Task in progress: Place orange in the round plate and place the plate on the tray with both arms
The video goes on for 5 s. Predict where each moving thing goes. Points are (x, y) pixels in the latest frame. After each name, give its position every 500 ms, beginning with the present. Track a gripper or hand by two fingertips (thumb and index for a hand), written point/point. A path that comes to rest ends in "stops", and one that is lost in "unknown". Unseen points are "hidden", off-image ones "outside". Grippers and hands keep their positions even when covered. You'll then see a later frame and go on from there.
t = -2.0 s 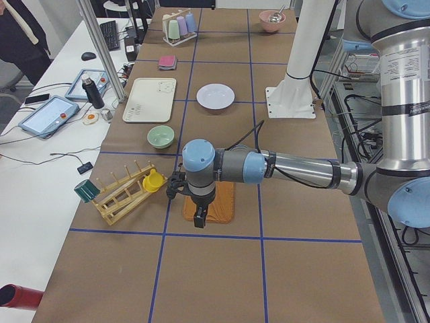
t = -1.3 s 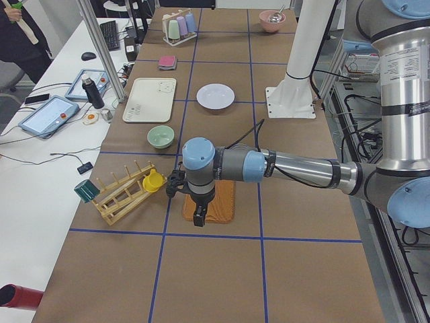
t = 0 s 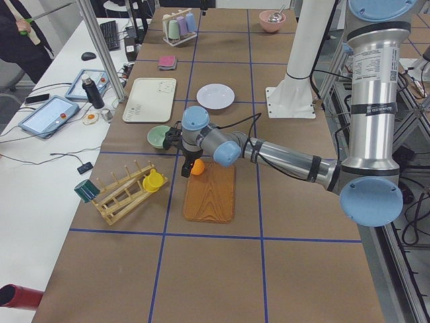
orange: (197, 167) (197, 167) (197, 167) (197, 166) (198, 159) (202, 134) (205, 108) (209, 93) (213, 93) stops
green-handled reacher stick: (46, 15) (49, 17) (54, 20) (63, 32) (70, 40) (72, 40) stops
hand on the left: (27, 22)/(32, 27) (30, 24)/(35, 29) (35, 31)/(39, 36) (47, 44)/(50, 49) (55, 54)/(59, 59) (56, 59)/(59, 64) (56, 64)/(60, 69) stops
robot's left gripper: (187, 176)/(195, 158) (190, 169)/(195, 153) (191, 170)/(196, 155) (193, 176)/(198, 161) (195, 172)/(199, 159) (193, 142)/(197, 131) (203, 111)/(204, 101) (211, 99)/(210, 91) (215, 101)/(215, 93) (214, 99)/(214, 89) (200, 100)/(202, 89)
robot's right gripper: (206, 15)/(203, 10) (206, 16)/(205, 10) (206, 16)/(205, 10) (206, 16)/(205, 10) (206, 16)/(204, 10) (206, 16)/(204, 10) (205, 17)/(205, 11) (205, 19)/(205, 13) (206, 20)/(206, 15) (205, 20)/(205, 15) (204, 23)/(205, 20)

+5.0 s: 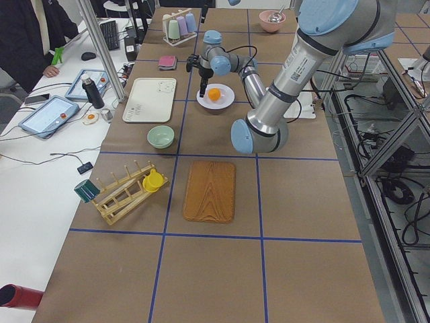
orange: (214, 94) (214, 94) (214, 94) (214, 94) (214, 94) (214, 94) (213, 94) (213, 94) (207, 91) (198, 86) (186, 76)
round white plate: (216, 96) (216, 96) (216, 96) (216, 96) (216, 96) (216, 96) (215, 96) (214, 96) (210, 93) (204, 86) (184, 78)
robot's left gripper: (200, 100)/(202, 89) (175, 131)/(184, 119) (160, 179)/(173, 164) (162, 220)/(171, 197) (172, 228)/(180, 203) (176, 230)/(183, 205) (178, 231)/(184, 206) (178, 230)/(184, 205) (178, 230)/(184, 205) (177, 228)/(184, 203) (182, 230)/(188, 205)
robot's right gripper: (204, 23)/(205, 20) (204, 28)/(209, 30) (212, 43)/(218, 48) (221, 57)/(228, 63) (226, 70)/(233, 76) (228, 80)/(236, 85) (227, 86)/(233, 90) (223, 89)/(228, 92) (221, 90)/(222, 90) (216, 83)/(217, 84) (199, 72)/(199, 73)

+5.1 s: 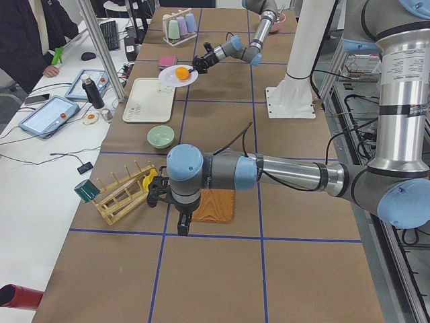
orange: (183, 73) (169, 82) (156, 90) (153, 93) (155, 95) (158, 96) stops
round white plate: (178, 76) (167, 83) (155, 90) (153, 93) stops
green-handled reacher stick: (74, 40) (74, 40) (74, 40) (73, 40) (73, 40) (73, 38) (71, 32) (64, 24) (40, 16) (17, 8) hidden
hand on the left: (56, 67)/(59, 71) (56, 67)/(59, 71) (56, 67)/(59, 71) (57, 62)/(61, 68) (58, 55)/(63, 64) (57, 49)/(62, 58) (53, 43)/(56, 48) (44, 30)/(47, 34) (30, 20)/(34, 25) (16, 11)/(20, 15) (8, 9)/(11, 14)
robot's right gripper: (192, 72)/(193, 73) (176, 78)/(177, 78) (166, 85)/(167, 86) (165, 87)/(167, 89) (172, 81)/(181, 81) (178, 60)/(184, 54) (184, 27)/(185, 19) (198, 5)/outside outside stops

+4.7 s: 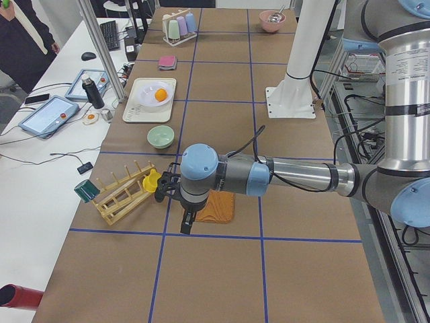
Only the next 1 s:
hand on the left: (10, 7)/(14, 11) (7, 11)/(9, 16) (3, 15)/(5, 20)

